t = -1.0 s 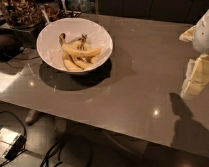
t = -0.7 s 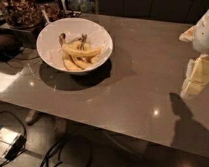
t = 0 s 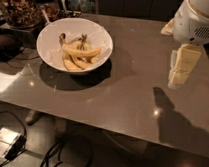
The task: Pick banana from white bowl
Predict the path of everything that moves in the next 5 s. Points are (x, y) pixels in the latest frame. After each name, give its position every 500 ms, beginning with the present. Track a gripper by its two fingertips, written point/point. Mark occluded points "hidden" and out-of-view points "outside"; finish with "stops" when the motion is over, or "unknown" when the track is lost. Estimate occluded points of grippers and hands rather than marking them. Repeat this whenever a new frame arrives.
robot gripper: (173, 87)/(163, 32) (168, 82)/(156, 28) (148, 72)/(140, 20) (125, 61)/(121, 13) (113, 56)/(111, 10) (97, 53)/(97, 12) (85, 52)/(86, 18) (83, 55)/(84, 25) (81, 59)/(83, 32) (83, 59)/(85, 38) (85, 60)/(87, 44)

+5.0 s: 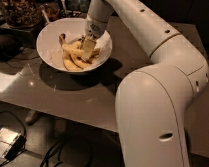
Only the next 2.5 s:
yellow banana: (80, 51) (80, 50) (82, 49) (84, 48) (86, 49) (92, 55)
robot gripper: (85, 60)/(87, 44) (85, 59)/(87, 48) (85, 56)/(87, 46) (88, 55)/(88, 44) (92, 58)/(92, 46) (100, 65)/(100, 51)

